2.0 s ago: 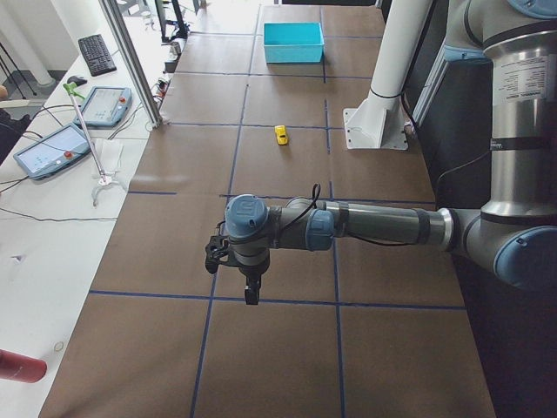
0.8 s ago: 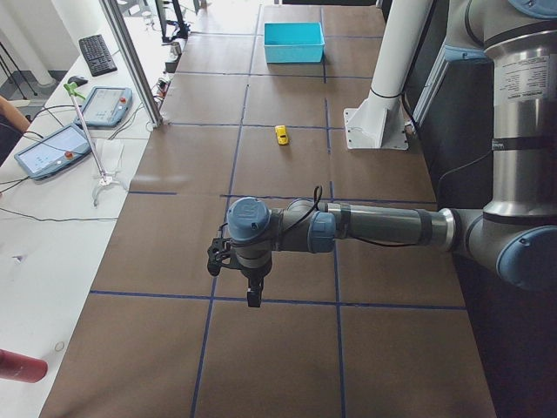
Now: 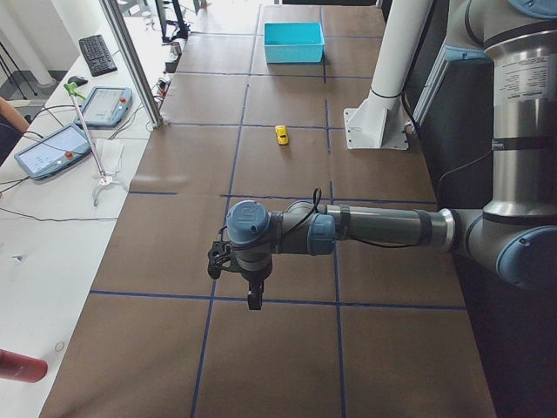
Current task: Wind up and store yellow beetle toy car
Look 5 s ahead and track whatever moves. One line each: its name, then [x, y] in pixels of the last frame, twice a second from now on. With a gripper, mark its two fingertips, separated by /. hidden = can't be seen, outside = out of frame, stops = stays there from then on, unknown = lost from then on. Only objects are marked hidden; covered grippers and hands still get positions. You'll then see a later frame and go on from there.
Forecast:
robot's left gripper: [259, 304]/[262, 272] [254, 293]/[259, 263] [242, 238]/[254, 213] [245, 180]/[264, 163] [262, 147]/[282, 137] [285, 130]/[305, 124] [284, 128]/[305, 125] [276, 129]/[296, 128] stops

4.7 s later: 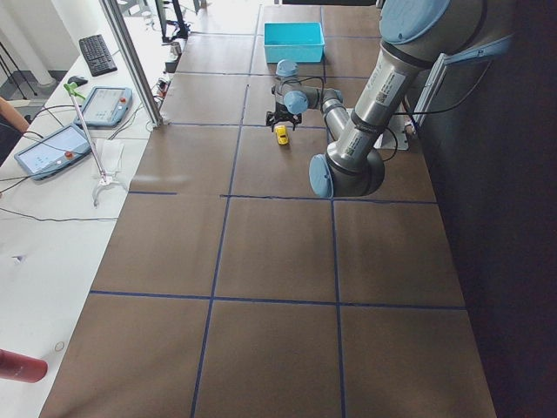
yellow toy car: [281, 134] [281, 134] [281, 134] [281, 134] [282, 134] [283, 134] [283, 133] [283, 131] [282, 127] [281, 117] [283, 113]
robot's left gripper: [273, 131]/[292, 129] [273, 129]/[292, 127] [273, 133]/[292, 131] [273, 135]/[291, 132] [277, 134]/[291, 132] [278, 133]/[291, 132] [277, 133]/[291, 131] [279, 133]/[288, 132] [277, 126]/[287, 126] [277, 115]/[286, 115] [279, 112]/[288, 113]

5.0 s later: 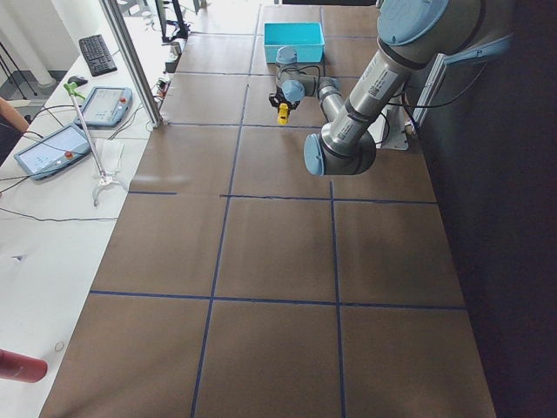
yellow toy car: [283, 113] [284, 116] [285, 120] [286, 123] [286, 128] [286, 133] [291, 110] [299, 70] stops
robot's left gripper: [279, 112]/[288, 113] [281, 114]/[290, 115] [283, 117]/[292, 118] [283, 123]/[292, 124] [283, 131]/[292, 132] [281, 137]/[291, 138] [273, 134]/[292, 136] [267, 139]/[287, 142] [251, 161]/[274, 162] [229, 206]/[255, 200] [223, 250]/[247, 233]

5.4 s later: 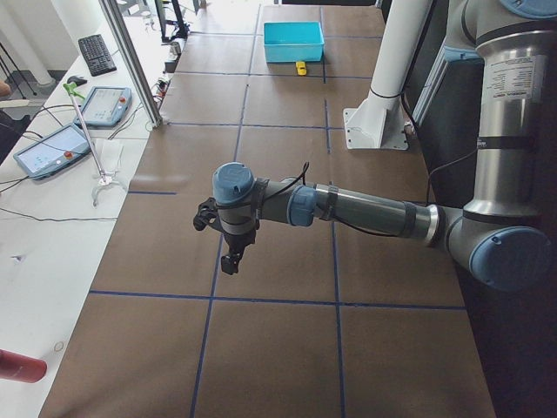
robot's left gripper: [236, 271]/[251, 245] [250, 290]/[256, 258] [260, 300]/[264, 267] stops
robot's right gripper: outside outside [279, 4]/outside [272, 15]/[263, 12] [283, 28]/[270, 27] [295, 38]/[279, 36] [305, 47]/[288, 46] [306, 50]/[289, 49] [308, 55]/[292, 55] [310, 60]/[294, 61] [309, 63]/[293, 64]

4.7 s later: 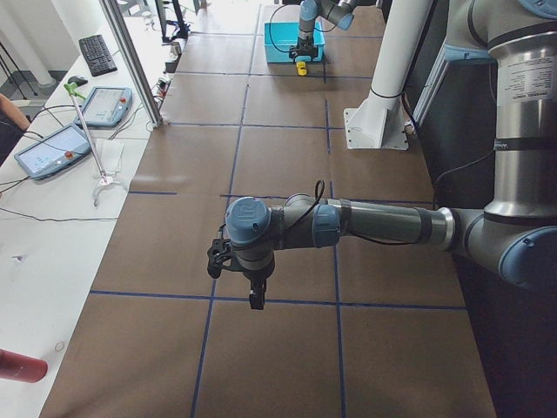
yellow toy car: [301, 68] [301, 67] [301, 66] [299, 61] [292, 47] [291, 38] [291, 28] hidden hidden hidden hidden
robot's right gripper: [309, 61]/[293, 62] [309, 64]/[294, 65] [306, 66]/[298, 67] [302, 61]/[294, 61] [294, 48]/[285, 49] [290, 32]/[282, 33] [291, 27]/[284, 28] [294, 30]/[286, 31] [295, 31]/[286, 32] [297, 28]/[281, 30] [282, 13]/[268, 11]

